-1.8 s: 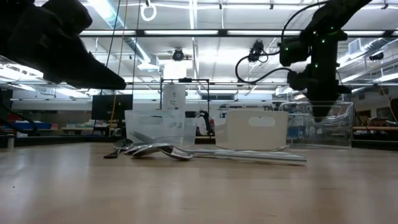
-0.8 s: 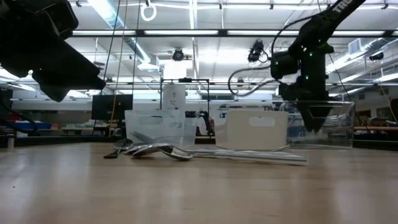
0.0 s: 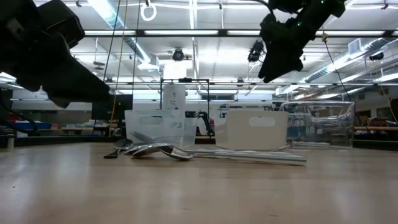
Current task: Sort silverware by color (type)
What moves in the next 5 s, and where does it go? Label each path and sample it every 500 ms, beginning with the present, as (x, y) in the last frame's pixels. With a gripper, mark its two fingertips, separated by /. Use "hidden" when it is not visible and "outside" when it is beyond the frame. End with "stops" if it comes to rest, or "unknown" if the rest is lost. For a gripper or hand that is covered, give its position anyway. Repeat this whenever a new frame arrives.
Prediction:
silver fork: (231, 156) (231, 156) (231, 156) (231, 156) (231, 156) (233, 156) (237, 157) (241, 146) (248, 112) (259, 65) (268, 50)
robot's left gripper: (112, 99)/(110, 91) (129, 99)/(129, 94) (125, 101)/(123, 94) (113, 103)/(110, 94) (115, 109)/(112, 102) (116, 111)/(114, 106) (108, 111)/(105, 103) (101, 110)/(97, 101) (120, 98)/(117, 91) (134, 90)/(133, 85) (133, 89)/(131, 84)
robot's right gripper: (260, 78)/(265, 83) (251, 83)/(256, 90) (239, 95)/(243, 102) (220, 83)/(225, 91) (216, 113)/(218, 119) (243, 148)/(239, 145) (272, 168)/(270, 166) (297, 161)/(295, 161) (285, 115)/(283, 115) (285, 66)/(284, 66) (286, 53)/(286, 54)

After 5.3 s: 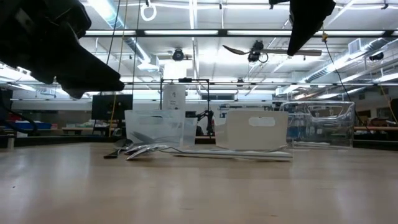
silver fork: (272, 52) (283, 63) (294, 74) (300, 86) (304, 100) (311, 125) (310, 140) (310, 143) stops
robot's left gripper: (123, 87)/(120, 79) (103, 88)/(96, 75) (97, 89)/(89, 76) (110, 89)/(104, 81) (121, 90)/(117, 85) (121, 91)/(118, 84) (101, 89)/(95, 75) (100, 85)/(96, 70) (112, 78)/(108, 61) (120, 88)/(119, 76) (136, 115)/(135, 108)
robot's right gripper: (290, 55)/(290, 55) (295, 68)/(295, 67) (296, 78)/(297, 77) (295, 82)/(295, 82) (307, 102)/(308, 102) (313, 128)/(314, 128) (307, 132)/(310, 132) (289, 117)/(295, 117) (266, 88)/(270, 90) (248, 73)/(247, 80) (240, 85)/(237, 90)

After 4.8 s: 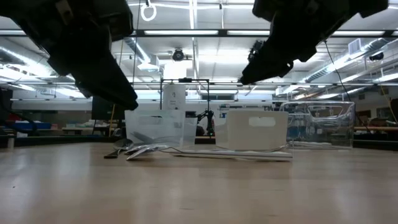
silver fork: (208, 153) (208, 153) (208, 153) (197, 153) (190, 152) (182, 144) (195, 121) (207, 104) (209, 96) (213, 87) (217, 90)
silver fork: (241, 150) (241, 150) (241, 150) (240, 150) (232, 150) (229, 150) stops
robot's left gripper: (135, 107)/(134, 99) (140, 113)/(140, 105) (175, 127)/(178, 123) (175, 158)/(177, 158) (167, 164)/(167, 165) (161, 154)/(161, 154) (183, 117)/(183, 117) (189, 107)/(189, 108) (198, 95)/(197, 97) (209, 88)/(209, 89) (214, 83)/(214, 85)
robot's right gripper: (245, 77)/(243, 84) (237, 109)/(234, 110) (244, 109)/(238, 111) (247, 103)/(240, 107) (248, 101)/(242, 106) (256, 105)/(250, 109) (268, 88)/(263, 92) (254, 65)/(252, 73) (243, 84)/(243, 87) (246, 94)/(245, 91) (248, 95)/(247, 94)

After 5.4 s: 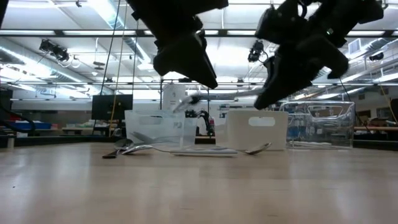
silver fork: (220, 97) (252, 90) (285, 82) (303, 93) (306, 109) (301, 125) (301, 133) (303, 139) (305, 143) stops
robot's left gripper: (214, 78)/(215, 85) (209, 69)/(214, 76) (195, 62)/(203, 61) (187, 66)/(192, 67) (174, 81)/(175, 88) (154, 117)/(143, 131) (149, 136)/(133, 146) (161, 101)/(151, 105) (142, 110)/(132, 114) (148, 109)/(139, 113) (151, 109)/(143, 113)
robot's right gripper: (256, 107)/(255, 106) (272, 102)/(272, 102) (285, 74)/(286, 74) (306, 92)/(307, 91) (309, 107)/(310, 107) (301, 124)/(302, 124) (293, 130)/(296, 129) (282, 116)/(288, 116) (261, 83)/(265, 84) (259, 75)/(261, 79) (265, 63)/(265, 71)

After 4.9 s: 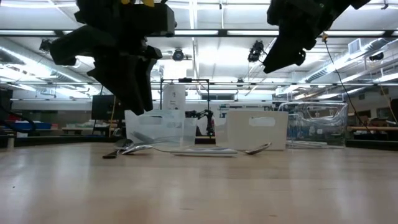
metal spoon: (119, 149) (119, 149) (119, 149) (119, 149) (119, 149) (119, 149) (119, 149) (119, 149) (119, 149) (113, 150) (113, 140)
robot's left gripper: (150, 109)/(143, 114) (178, 80)/(170, 82) (182, 81)/(177, 79) (152, 100)/(143, 100) (137, 104)/(123, 108) (141, 110)/(119, 115) (138, 126)/(117, 130) (133, 145)/(111, 150) (124, 151)/(109, 153) (107, 154)/(105, 154) (111, 143)/(110, 143)
robot's right gripper: (264, 66)/(264, 73) (270, 51)/(269, 60) (266, 57)/(263, 67) (273, 55)/(269, 63) (274, 78)/(269, 83) (278, 70)/(272, 77) (282, 64)/(274, 73) (280, 60)/(272, 70) stops

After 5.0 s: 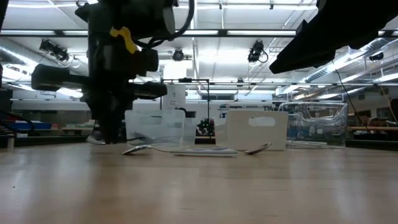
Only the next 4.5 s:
metal spoon: (113, 140) (129, 112) (168, 79) (188, 66) (179, 85) (163, 110) (151, 130) (150, 134) (149, 137) (149, 137)
robot's left gripper: (111, 143)/(110, 143) (126, 118)/(125, 118) (169, 74)/(169, 74) (196, 59)/(196, 59) (174, 86)/(174, 86) (164, 116)/(164, 116) (152, 129)/(153, 129) (152, 129)/(154, 129) (164, 110)/(169, 107) (172, 84)/(174, 82)
robot's right gripper: (279, 61)/(271, 71) (266, 63)/(260, 72) (260, 63)/(254, 70) (258, 61)/(253, 69) (254, 62)/(250, 70) (251, 64)/(247, 72) (251, 64)/(248, 73) (251, 64)/(248, 73) (253, 73)/(249, 78) (246, 78)/(243, 81)

